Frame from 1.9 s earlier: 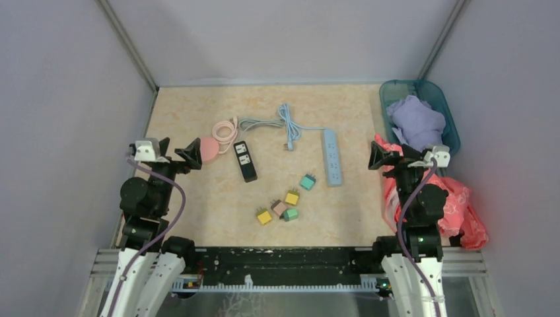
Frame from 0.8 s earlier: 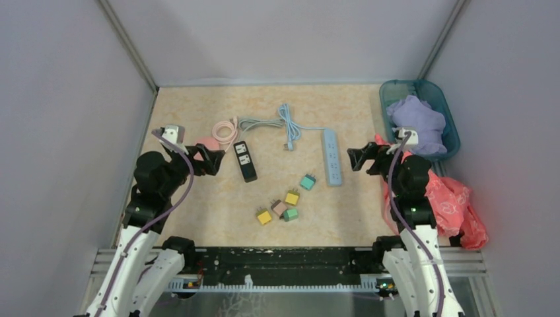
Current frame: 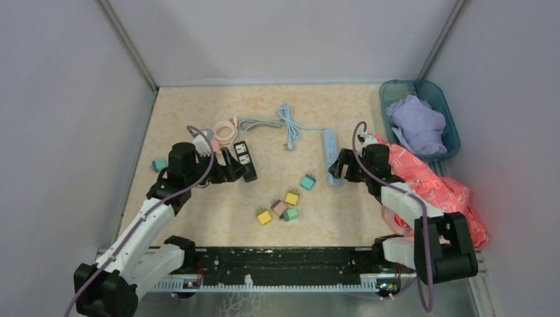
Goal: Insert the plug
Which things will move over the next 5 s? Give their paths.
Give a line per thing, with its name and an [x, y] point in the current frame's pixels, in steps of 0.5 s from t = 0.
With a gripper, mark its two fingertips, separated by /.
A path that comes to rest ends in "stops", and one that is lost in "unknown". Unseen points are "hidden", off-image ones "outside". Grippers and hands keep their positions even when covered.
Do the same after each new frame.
light blue power strip: [332, 158] [331, 158] [329, 160] [311, 164] [306, 168] [306, 173] stops
green plug: [291, 215] [291, 215] [291, 215] [291, 215] [291, 215] [291, 215] [291, 215] [291, 215] [291, 214] [291, 212] [288, 196]
teal plug: [307, 181] [307, 181] [307, 181] [299, 184] [295, 184] stops
robot's left gripper: [231, 170]/[248, 169] [243, 181]/[261, 181] [246, 184]/[265, 186] [245, 184]/[265, 186] [250, 186]/[270, 189] [263, 189]/[281, 196] [275, 199]/[288, 211] [287, 206]/[294, 217] [288, 209]/[294, 219] [289, 210]/[292, 216] [285, 196]/[289, 201]
robot's right gripper: [329, 169]/[346, 171] [327, 173]/[337, 174] [324, 177]/[335, 176] [310, 180]/[320, 178] [303, 187]/[313, 185] [305, 188]/[317, 186] [310, 183]/[330, 179] [314, 183]/[334, 179] [314, 183]/[334, 179] [309, 183]/[329, 178] [301, 189]/[320, 181]

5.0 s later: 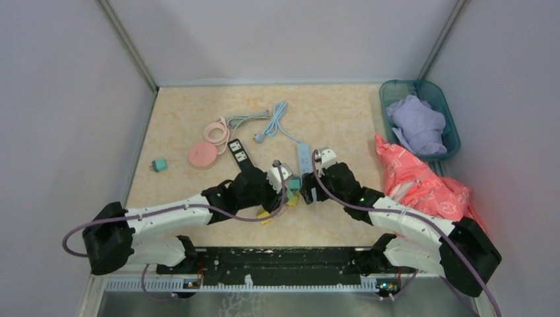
green plug: [288, 194] [281, 185] [285, 186] [289, 186] [291, 185] [293, 181] [305, 169] [318, 161] [320, 159] [318, 157] hidden
robot's left gripper: [283, 193]/[287, 198] [275, 182]/[279, 187] [282, 183]/[284, 187] [287, 184]/[288, 189] [289, 186]/[289, 190] [285, 174]/[289, 184] [281, 170]/[290, 176] [297, 177]/[306, 180] [304, 187]/[310, 187] [302, 191]/[308, 191] [302, 193]/[305, 192]
robot's right gripper: [300, 189]/[318, 181] [293, 185]/[305, 175] [292, 187]/[297, 173] [291, 190]/[292, 178] [291, 188]/[291, 185] [292, 183]/[293, 179] [306, 168]/[310, 165] [317, 160]/[322, 159] [320, 157]/[325, 156] [315, 155]/[320, 154] [309, 154]/[314, 153]

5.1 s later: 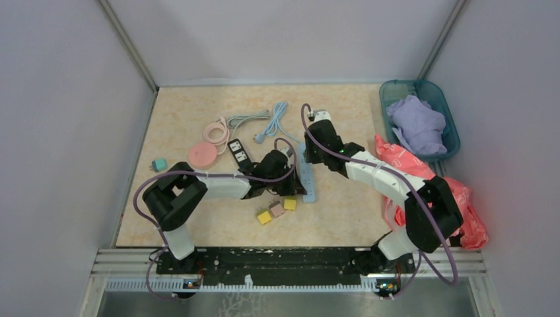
robot's left gripper: [302, 193]/[305, 192] [304, 193]/[306, 193] [304, 193]/[306, 193] [305, 193]/[306, 193] [305, 193]/[306, 193] [305, 193]/[306, 193] [304, 193]/[307, 193] [295, 194]/[302, 193] [281, 187]/[294, 187] [279, 174]/[295, 178] [280, 176]/[297, 179]
robot's right gripper: [307, 154]/[312, 153] [306, 157]/[311, 156] [303, 155]/[309, 155] [302, 156]/[308, 156] [302, 156]/[307, 156] [302, 157]/[307, 157] [302, 158]/[307, 157] [301, 157]/[307, 156] [297, 159]/[314, 156] [310, 164]/[331, 160] [317, 167]/[339, 163]

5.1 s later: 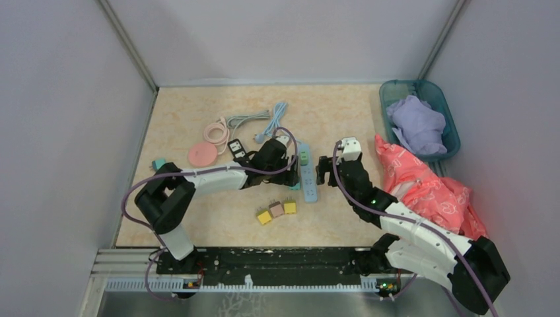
teal plug: [295, 184] [292, 184] [287, 184] [283, 184] [281, 184] [276, 181] [275, 166] [275, 157] [278, 149] stops
robot's left gripper: [281, 176]/[298, 180] [282, 177]/[300, 180] [277, 177]/[290, 179] [273, 178]/[289, 180] [276, 178]/[288, 179] [271, 175]/[282, 173] [270, 160]/[278, 155] [270, 153]/[275, 145] [273, 147]/[276, 138] stops
robot's right gripper: [317, 166]/[339, 163] [318, 165]/[341, 162] [318, 165]/[341, 162] [318, 165]/[340, 162] [316, 167]/[338, 163] [309, 166]/[330, 160] [296, 160]/[316, 153] [283, 154]/[302, 148] [277, 154]/[292, 149] [274, 147]/[286, 143] [276, 147]/[281, 146]

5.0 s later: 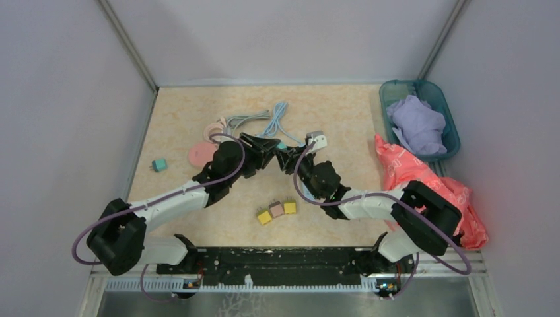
teal plug: [281, 146] [285, 149] [296, 151] hidden hidden [308, 168] stops
robot's left gripper: [276, 149]/[278, 140] [274, 152]/[280, 140] [267, 160]/[282, 154] [279, 176]/[291, 173] [289, 185]/[300, 181] [295, 189]/[303, 185] [300, 189]/[305, 186] stops
robot's right gripper: [276, 147]/[281, 146] [282, 150]/[287, 148] [295, 152]/[301, 151] [306, 156]/[312, 154] [305, 162]/[311, 160] [305, 167]/[311, 165] stops

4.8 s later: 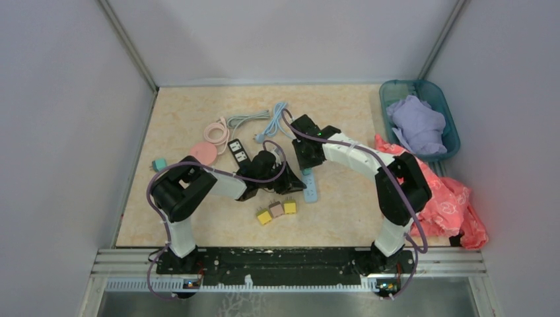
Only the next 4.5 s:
robot's left gripper: [302, 188]/[306, 187] [303, 188]/[306, 187] [303, 188]/[306, 187] [303, 189]/[306, 187] [303, 189]/[306, 187] [302, 189]/[306, 187] [291, 183]/[300, 180] [264, 173]/[282, 169] [231, 172]/[253, 165] [230, 177]/[251, 171]
robot's right gripper: [303, 168]/[309, 166] [303, 166]/[309, 165] [304, 167]/[309, 166] [303, 169]/[309, 168] [303, 170]/[309, 169] [303, 169]/[309, 168] [303, 167]/[309, 166] [300, 165]/[318, 160] [301, 180]/[320, 174] [301, 183]/[320, 177]

